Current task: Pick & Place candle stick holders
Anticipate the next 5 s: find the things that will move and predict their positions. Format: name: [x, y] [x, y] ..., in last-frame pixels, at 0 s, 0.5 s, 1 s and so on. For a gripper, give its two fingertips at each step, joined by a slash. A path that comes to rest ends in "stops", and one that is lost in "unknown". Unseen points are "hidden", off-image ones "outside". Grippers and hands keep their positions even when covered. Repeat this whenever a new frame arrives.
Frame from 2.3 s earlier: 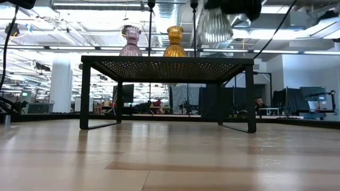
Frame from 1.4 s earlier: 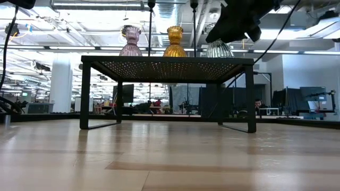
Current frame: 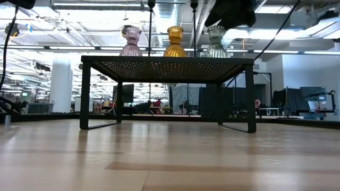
robot's right gripper: [206, 27]/[213, 34] outside outside outside outside outside outside outside [286, 16]/[286, 16] [283, 35]/[283, 35] [283, 38]/[283, 38]

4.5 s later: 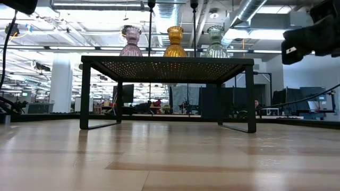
robot's left gripper: outside outside outside outside outside [76, 6]/[76, 5] [66, 50]/[65, 50] [66, 49]/[66, 49] stops

